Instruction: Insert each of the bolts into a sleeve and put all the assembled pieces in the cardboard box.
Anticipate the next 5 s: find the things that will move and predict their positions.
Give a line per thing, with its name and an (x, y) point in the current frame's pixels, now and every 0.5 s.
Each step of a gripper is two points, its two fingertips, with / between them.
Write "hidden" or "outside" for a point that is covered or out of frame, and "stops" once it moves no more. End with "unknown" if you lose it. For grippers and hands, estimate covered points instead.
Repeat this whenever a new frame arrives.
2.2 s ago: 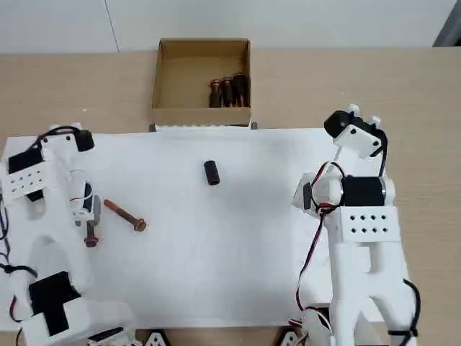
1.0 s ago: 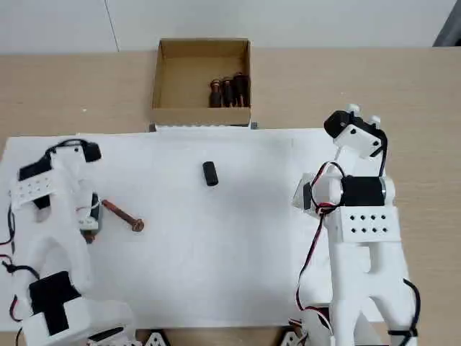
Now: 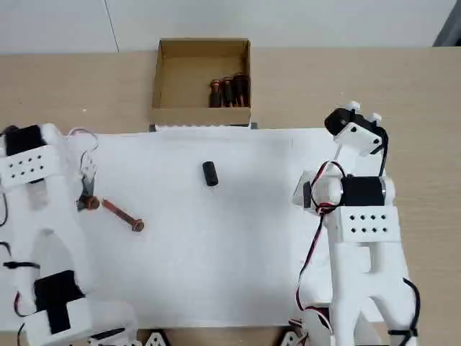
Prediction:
copper bolt: (76, 196) (89, 187) (101, 178) (111, 172) (110, 175) stops
left gripper: (79, 206)/(85, 196) (87, 195)/(91, 185) (96, 184)/(98, 174) (101, 175)/(106, 165) (96, 175)/(118, 160) (90, 168)/(120, 172) (85, 156)/(102, 178) (83, 151)/(94, 179) (100, 153)/(108, 180) (108, 162)/(114, 187) (113, 169)/(117, 190)

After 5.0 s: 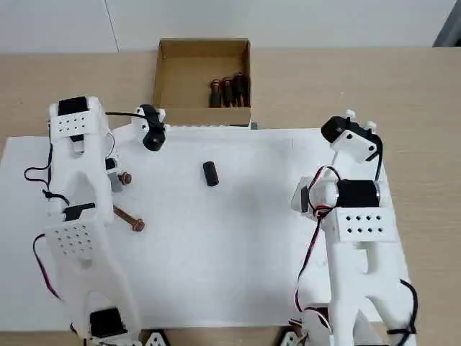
copper bolt: (110, 177) (116, 163) (122, 149) (153, 139) (172, 141) (170, 163) (172, 183) (184, 195) (195, 204) (199, 206) (204, 210)
copper bolt: (123, 216) (122, 209) (120, 203) (120, 203) (120, 203) hidden hidden hidden (120, 203) (120, 203) hidden
black sleeve: hidden hidden hidden hidden (331, 210) hidden hidden hidden (224, 230) (222, 232) (221, 232)
left gripper: (113, 169)/(117, 190) (120, 155)/(124, 170) (127, 142)/(131, 150) (156, 128)/(165, 136) (170, 128)/(183, 134) (161, 151)/(176, 151) (157, 171)/(173, 167) (167, 183)/(185, 179) (176, 193)/(195, 188) (180, 194)/(199, 190) (186, 197)/(205, 194)
right gripper: (313, 201)/(324, 207) (314, 196)/(326, 202) (315, 192)/(328, 197) (319, 205)/(335, 209) (312, 213)/(330, 213) (289, 211)/(306, 207) (266, 212)/(281, 205) (240, 225)/(254, 215) (219, 236)/(231, 224) (217, 238)/(229, 226) (216, 238)/(228, 226)

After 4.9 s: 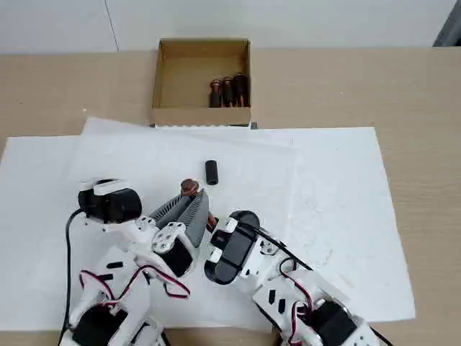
copper bolt: (202, 206) (210, 225) (218, 231) (225, 231) (256, 209) (257, 185) (240, 111) hidden hidden (201, 99) (201, 99)
black sleeve: (221, 232) (220, 234) (220, 234) (225, 232) (256, 210) hidden (237, 94) hidden hidden (202, 100) (202, 100)
left gripper: (184, 193)/(203, 190) (194, 213)/(213, 210) (204, 211)/(221, 217) (183, 193)/(212, 200) (126, 195)/(148, 199) (131, 196)/(154, 200) stops
right gripper: (216, 238)/(228, 226) (215, 239)/(227, 226) (215, 239)/(227, 226) (219, 237)/(231, 224) (249, 214)/(264, 205) (249, 189)/(265, 181) (234, 115)/(249, 109) (220, 93)/(233, 88) (211, 97)/(224, 90) (204, 102)/(217, 95) (202, 115)/(221, 107)

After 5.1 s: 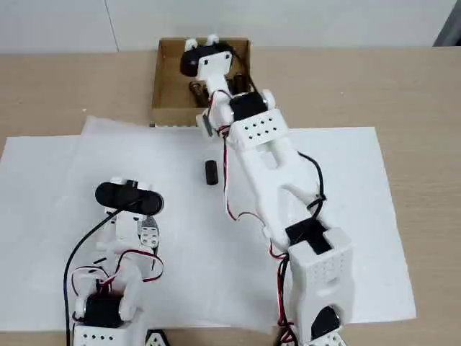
black sleeve: (212, 172) (212, 172) (212, 172) (211, 167) (210, 161) hidden hidden (299, 188) (316, 206) (323, 210) (321, 210)
left gripper: (134, 197)/(158, 200) (134, 197)/(158, 200) (134, 197)/(158, 200) (134, 197)/(158, 200) (134, 197)/(158, 200) (134, 197)/(158, 200) (117, 195)/(141, 198) (103, 189)/(128, 191) (98, 175)/(122, 179) (106, 176)/(129, 179) (107, 198)/(127, 190)
right gripper: (202, 118)/(223, 110) (196, 152)/(220, 146) (196, 174)/(219, 169) (198, 169)/(218, 164) (201, 163)/(217, 159) (202, 150)/(217, 147) (262, 148)/(279, 146) (290, 190)/(308, 189) (307, 206)/(325, 208) (314, 209)/(332, 213) (313, 210)/(330, 214)

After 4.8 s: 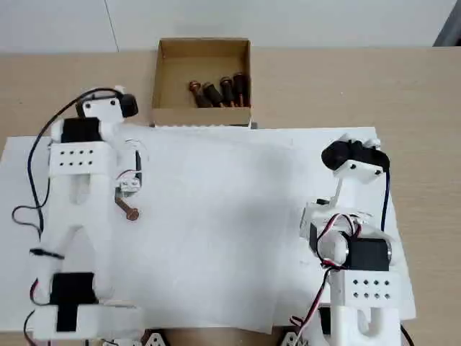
copper bolt: (120, 203) (120, 203) (120, 203) (121, 200) (121, 194) (122, 187) (119, 180) (118, 184) stops
left gripper: (111, 193)/(133, 190) (100, 204)/(117, 189) (107, 209)/(125, 194) (112, 208)/(129, 194) (115, 202)/(128, 191) (117, 197)/(128, 187) (118, 187)/(122, 176) (116, 187)/(121, 175) (112, 188)/(137, 156) (102, 183)/(133, 171) (92, 170)/(121, 180)

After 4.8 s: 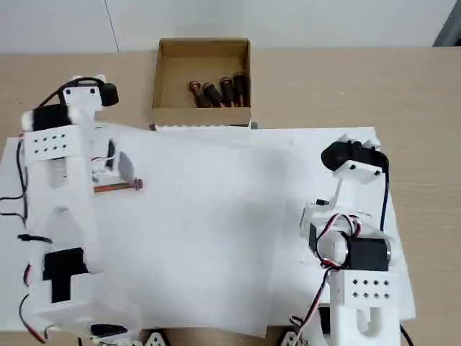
copper bolt: (117, 187) (117, 187) (117, 187) (118, 185) (119, 176) (128, 157) (155, 132) (168, 134) (168, 160) (166, 192) (168, 192)
black sleeve: (321, 210) (321, 210) (321, 210) (321, 210) (322, 209) (325, 203) (329, 196) hidden hidden (267, 190) (223, 208)
left gripper: (96, 180)/(130, 180) (86, 155)/(108, 180) (105, 167)/(115, 193) (123, 176)/(128, 189) (127, 169)/(132, 180) (138, 147)/(144, 156) (160, 119)/(170, 128) (166, 118)/(179, 125) (159, 142)/(176, 144) (152, 175)/(170, 173) (149, 182)/(166, 176)
right gripper: (313, 210)/(330, 214) (313, 210)/(330, 214) (313, 210)/(330, 214) (313, 210)/(330, 214) (313, 209)/(330, 213) (316, 202)/(334, 206) (323, 196)/(340, 197) (320, 195)/(338, 192) (295, 196)/(313, 191) (258, 195)/(274, 187) (216, 214)/(231, 203)

